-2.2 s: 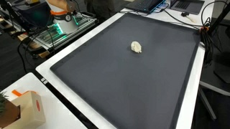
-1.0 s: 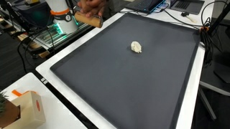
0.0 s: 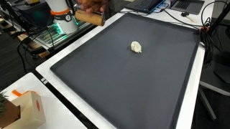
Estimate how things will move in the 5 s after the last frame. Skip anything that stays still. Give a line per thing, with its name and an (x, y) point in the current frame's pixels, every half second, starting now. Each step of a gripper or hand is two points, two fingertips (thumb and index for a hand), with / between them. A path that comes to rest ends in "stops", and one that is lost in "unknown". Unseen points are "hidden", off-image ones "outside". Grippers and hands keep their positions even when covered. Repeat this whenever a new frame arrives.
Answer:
wooden hand roller: (90, 13) (89, 13) (89, 13) (93, 15) (104, 19) (115, 23) (126, 27) (137, 32) (148, 36) (149, 37) (148, 35)
robot gripper: outside outside outside outside outside (118, 14)/(113, 14) (124, 18)/(119, 18) (136, 25)/(131, 24) (147, 33)/(143, 31) (148, 35)/(144, 33) (146, 34)/(143, 32)
human hand: (80, 2)/(82, 8) (88, 1)/(94, 9) (103, 1)/(109, 6) outside outside outside outside outside outside outside outside

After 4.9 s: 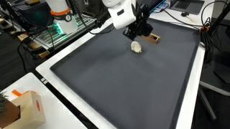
wooden hand roller: (148, 36) (146, 34) (147, 35) (148, 35) (149, 35) (148, 37) (143, 39) (137, 40) (131, 41) (126, 42) (123, 43)
robot gripper: (147, 34)/(143, 32) (145, 34)/(142, 32) (146, 35)/(143, 33) (147, 36)/(144, 34) (148, 37)/(145, 34) (147, 38)/(144, 34) (143, 35)/(140, 32) (139, 33)/(135, 30) (135, 32)/(131, 30) (131, 31)/(127, 29) (130, 33)/(126, 30)

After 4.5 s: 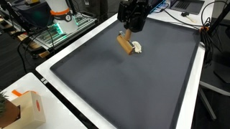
wooden hand roller: (126, 42) (123, 43) (120, 44) (118, 45) (118, 45) (119, 45) (120, 46) (120, 48) (123, 49) (127, 48) (129, 42)
robot gripper: (132, 31)/(127, 29) (130, 33)/(126, 30) (128, 35)/(124, 31) (127, 36)/(123, 33) (129, 36)/(125, 31) (130, 36)/(126, 31) (131, 37)/(127, 33) (131, 38)/(127, 34) (135, 38)/(130, 34) (137, 35)/(132, 32) (137, 29)/(132, 27)

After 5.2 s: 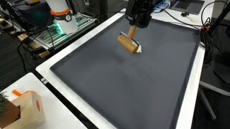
wooden hand roller: (129, 40) (133, 36) (137, 32) (139, 30) (138, 31) (137, 33) (136, 36) (136, 39) (136, 39) (136, 40) (137, 42)
robot gripper: (137, 27)/(132, 25) (140, 22)/(135, 21) (143, 18)/(138, 17) (145, 16)/(140, 16) (144, 19)/(138, 18) (142, 22)/(137, 21) (141, 25)/(136, 24) (141, 29)/(136, 28) (141, 30)/(135, 30) (141, 32)/(135, 31) (142, 33)/(137, 33)

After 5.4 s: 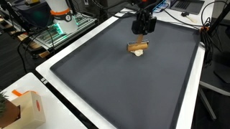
wooden hand roller: (138, 44) (139, 46) (139, 46) (139, 45) (138, 45) (138, 42) (139, 33) (140, 25) (138, 26) (139, 28) (139, 29)
robot gripper: (143, 34)/(138, 34) (144, 35)/(139, 35) (144, 34)/(139, 34) (144, 34)/(138, 34) (143, 34)/(137, 34) (142, 31)/(137, 31) (143, 18)/(138, 18) (143, 7)/(138, 7) (142, 9)/(136, 9) (141, 15)/(135, 15) (140, 22)/(135, 21)

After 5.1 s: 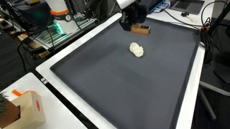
wooden hand roller: (139, 29) (149, 25) (152, 26) (151, 30) (150, 36) (150, 39) (149, 40) (147, 41) (143, 41) (136, 41) (130, 42)
robot gripper: (140, 23)/(135, 22) (147, 23)/(143, 21) (150, 26)/(146, 24) (150, 32)/(146, 29) (149, 36)/(146, 34) (149, 39)/(146, 37) (149, 41)/(145, 38) (146, 41)/(143, 38) (143, 39)/(140, 37) (137, 37)/(133, 34) (133, 35)/(129, 32)

